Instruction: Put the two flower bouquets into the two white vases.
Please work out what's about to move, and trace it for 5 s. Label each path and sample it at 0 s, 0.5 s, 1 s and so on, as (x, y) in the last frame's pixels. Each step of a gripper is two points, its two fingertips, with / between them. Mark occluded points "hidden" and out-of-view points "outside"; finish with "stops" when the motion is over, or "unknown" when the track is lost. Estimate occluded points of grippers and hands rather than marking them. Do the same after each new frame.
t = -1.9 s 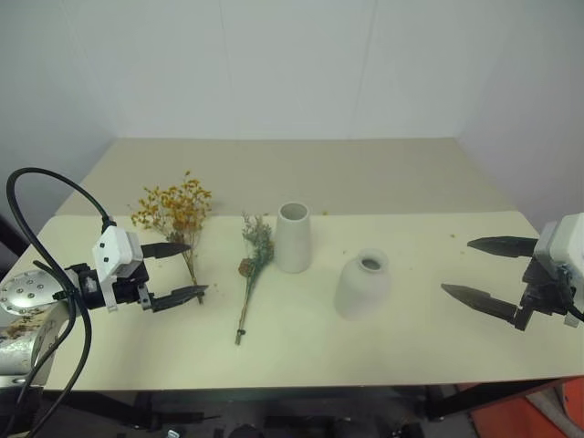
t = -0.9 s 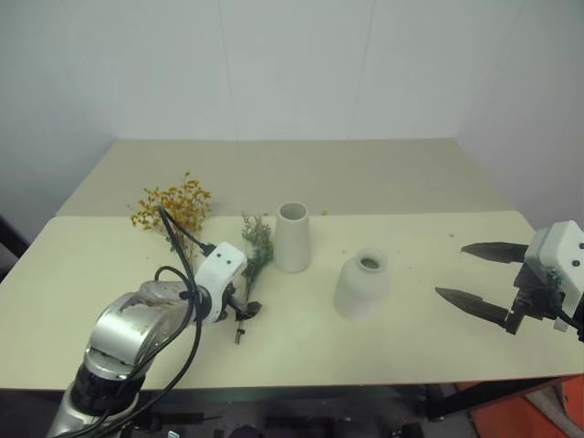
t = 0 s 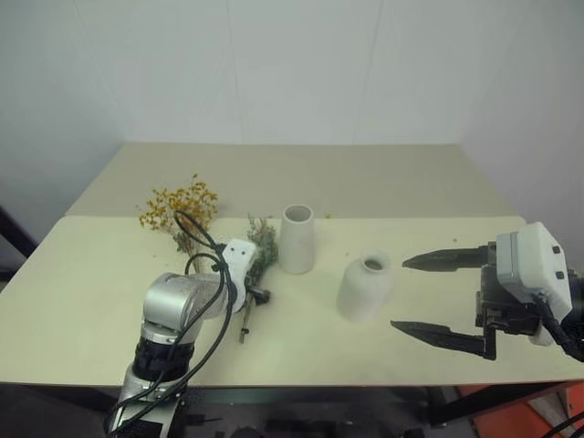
green mixed flower bouquet: (257, 265) (236, 232) (209, 191) (189, 62) (302, 52) (409, 88) (433, 120) (430, 145) (407, 173) (401, 197) (396, 220)
left gripper: (245, 284)/(263, 291) (225, 252)/(237, 256) (198, 214)/(206, 216) (175, 41)/(185, 42) (309, 61)/(316, 61) (406, 145)/(411, 148) (417, 184)/(421, 189) (409, 205)/(413, 211) (394, 213)/(408, 232) (387, 216)/(404, 246) (381, 219)/(401, 260)
right gripper: (401, 265)/(391, 322) (401, 263)/(389, 318) (404, 259)/(390, 312) (429, 249)/(407, 296) (463, 260)/(431, 302) (486, 266)/(446, 305) (494, 266)/(451, 305) (496, 266)/(452, 305) (495, 265)/(452, 304) (491, 260)/(449, 298) (486, 255)/(446, 293)

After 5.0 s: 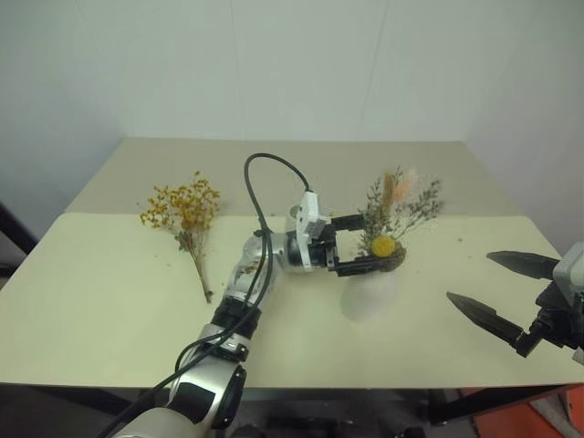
yellow flower bouquet: (185, 221) (185, 221) (185, 221) (185, 221) (185, 221) (185, 221) (189, 219) (197, 193) (188, 88) (228, 56) (259, 62)
left gripper: (381, 219)/(401, 260) (324, 199)/(329, 243) (228, 174)/(245, 197) (177, 227)/(211, 232) (165, 238)/(195, 246) (173, 241)/(198, 247) (193, 244)/(203, 245) (196, 224)/(202, 224) (193, 137)/(200, 137) (242, 70)/(249, 70) (279, 89)/(284, 89)
right gripper: (486, 255)/(446, 293) (491, 244)/(450, 284) (457, 203)/(425, 261) (373, 206)/(361, 267) (355, 221)/(351, 283) (360, 221)/(357, 284) (364, 219)/(361, 283) (368, 212)/(361, 276) (368, 175)/(354, 243) (360, 167)/(343, 217) (357, 180)/(337, 224)

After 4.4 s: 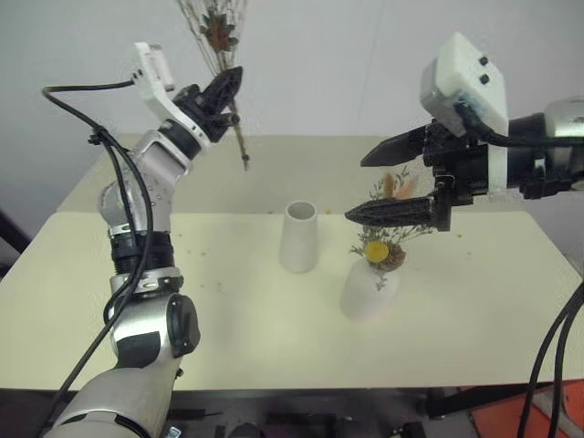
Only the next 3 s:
yellow flower bouquet: (222, 55) (252, 59) (288, 72) (314, 87) (324, 115) (323, 149) (321, 162)
left gripper: (235, 68)/(242, 67) (272, 81)/(277, 81) (306, 120)/(311, 122) (323, 147)/(329, 151) (315, 160)/(326, 181) (293, 168)/(311, 197) (276, 172)/(293, 203)
right gripper: (360, 163)/(345, 215) (358, 180)/(338, 224) (355, 182)/(334, 226) (353, 187)/(333, 230) stops

